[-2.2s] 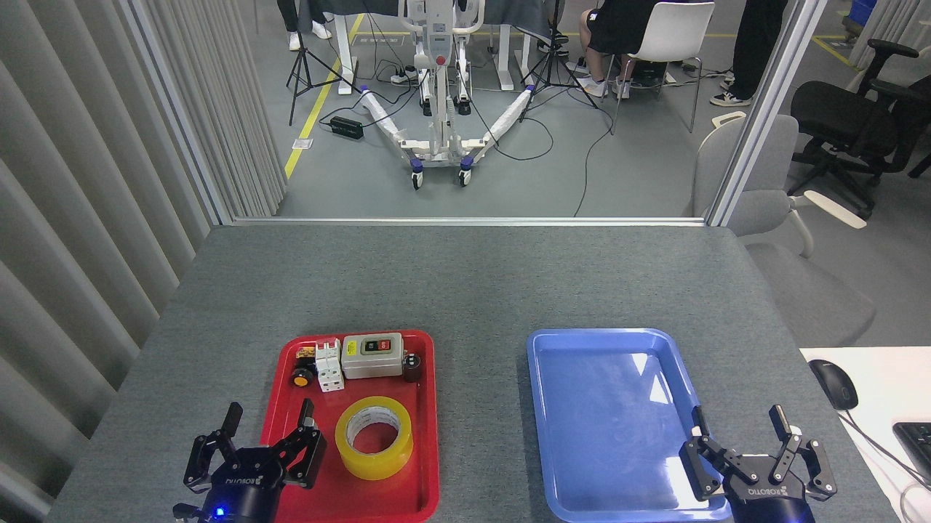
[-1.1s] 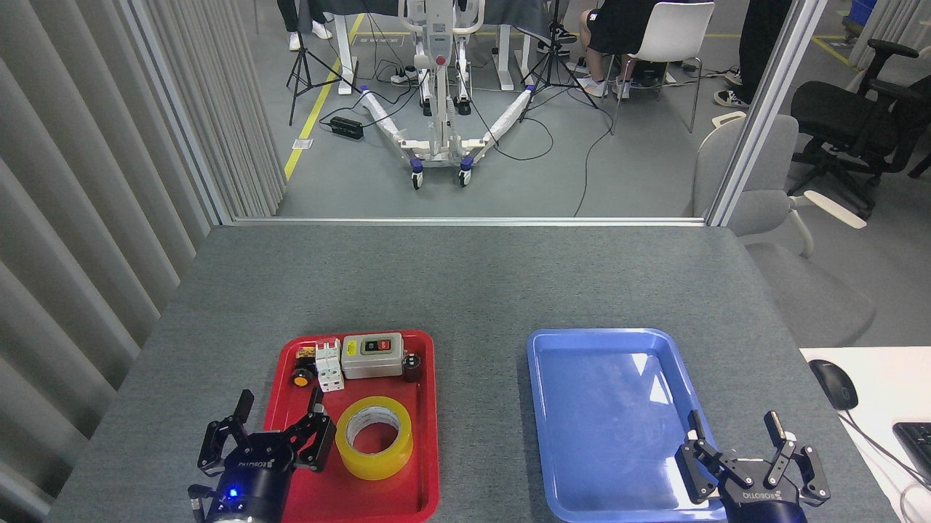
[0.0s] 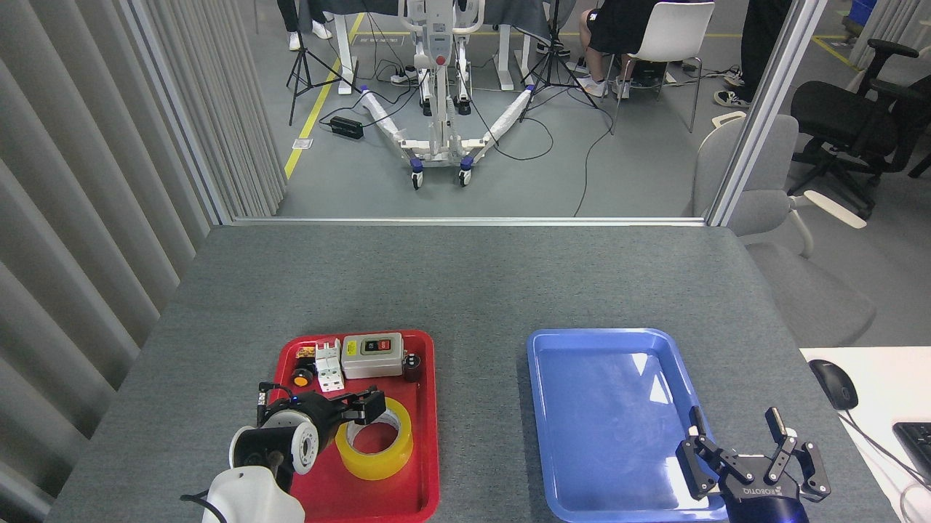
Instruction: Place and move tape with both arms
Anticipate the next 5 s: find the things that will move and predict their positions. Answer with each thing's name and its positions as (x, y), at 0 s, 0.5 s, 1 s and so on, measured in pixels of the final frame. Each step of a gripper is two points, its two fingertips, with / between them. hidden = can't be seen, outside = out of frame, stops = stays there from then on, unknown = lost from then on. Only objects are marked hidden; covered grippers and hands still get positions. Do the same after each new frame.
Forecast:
yellow tape roll: (374, 437) (374, 437) (374, 437) (377, 438) (379, 432) (385, 410) (439, 435) (481, 474) (475, 472) (461, 463) (453, 458)
robot's left gripper: (315, 394)/(371, 388) (326, 421)/(381, 412) (325, 430)/(377, 423) (339, 425)/(365, 424) (356, 426)/(356, 426) (350, 399)/(350, 399) (435, 444)/(435, 444) (487, 477)/(487, 477) (468, 469)/(468, 469) (465, 468)/(465, 468) (458, 466)/(458, 466)
robot's right gripper: (772, 411)/(698, 410) (770, 412)/(696, 411) (765, 413)/(691, 410) (764, 412)/(691, 409) (762, 412)/(689, 410) (760, 412)/(687, 410) (753, 403)/(681, 405) (721, 397)/(678, 406) (653, 424)/(629, 462) (560, 413)/(543, 463) (510, 397)/(488, 442)

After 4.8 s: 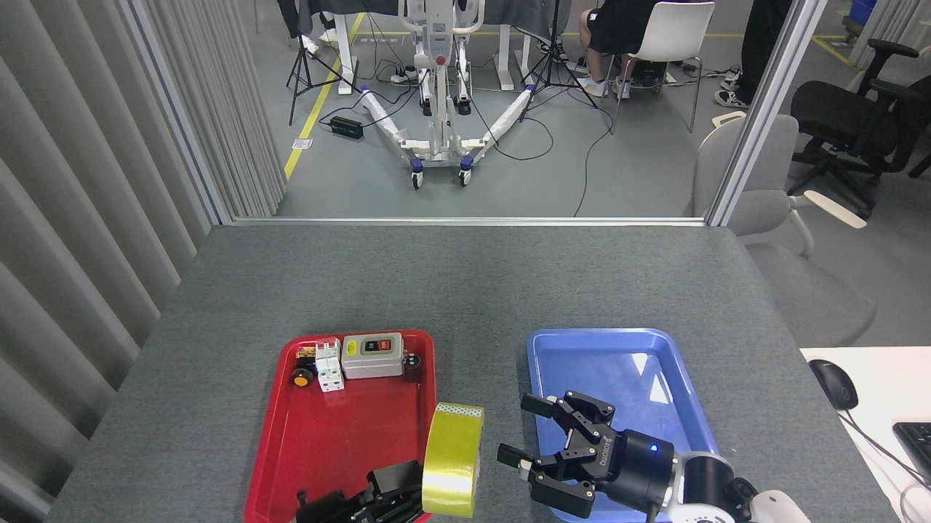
yellow tape roll: (454, 459) (451, 457) (446, 453) (440, 451) (464, 443) (555, 400) (645, 378) (641, 392) (635, 399) (624, 405) (621, 404)
robot's left gripper: (459, 467)/(459, 467) (457, 465)/(457, 465) (454, 464)/(454, 464) (433, 477)/(427, 448) (424, 473)/(417, 445) (381, 432)/(375, 408) (311, 402)/(364, 408) (278, 392)/(338, 390) (255, 394)/(317, 387) (258, 394)/(320, 387) (264, 391)/(326, 383)
robot's right gripper: (523, 403)/(502, 451) (483, 392)/(461, 435) (456, 398)/(442, 422) (446, 406)/(439, 419) (445, 414)/(439, 427) (588, 352)/(579, 359) (684, 385)/(666, 383) (680, 400)/(662, 398) (672, 402)/(652, 399) (667, 400)/(644, 396) (662, 389)/(638, 385)

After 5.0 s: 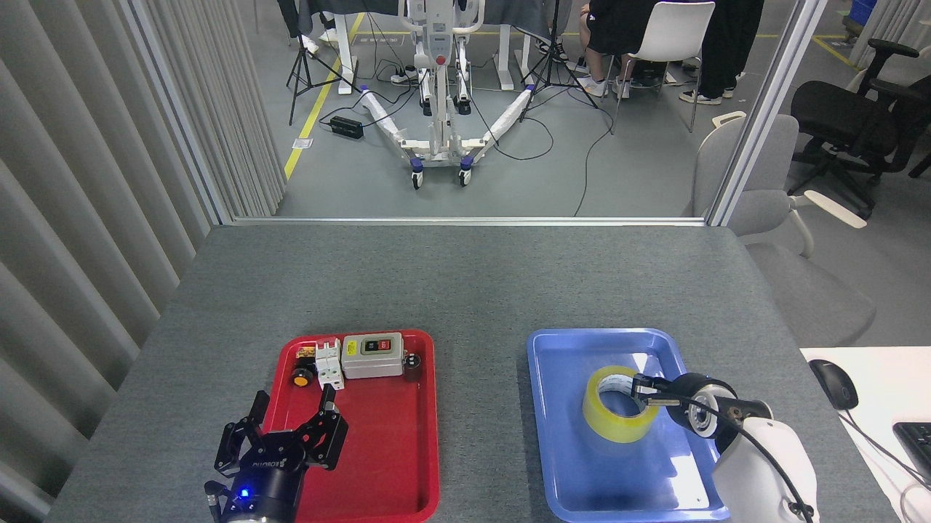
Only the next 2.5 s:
robot's right gripper: (663, 383)/(637, 379) (721, 337)/(662, 337) (734, 377)/(669, 382) (759, 413)/(691, 409) (759, 407)/(692, 408) (768, 391)/(698, 393)

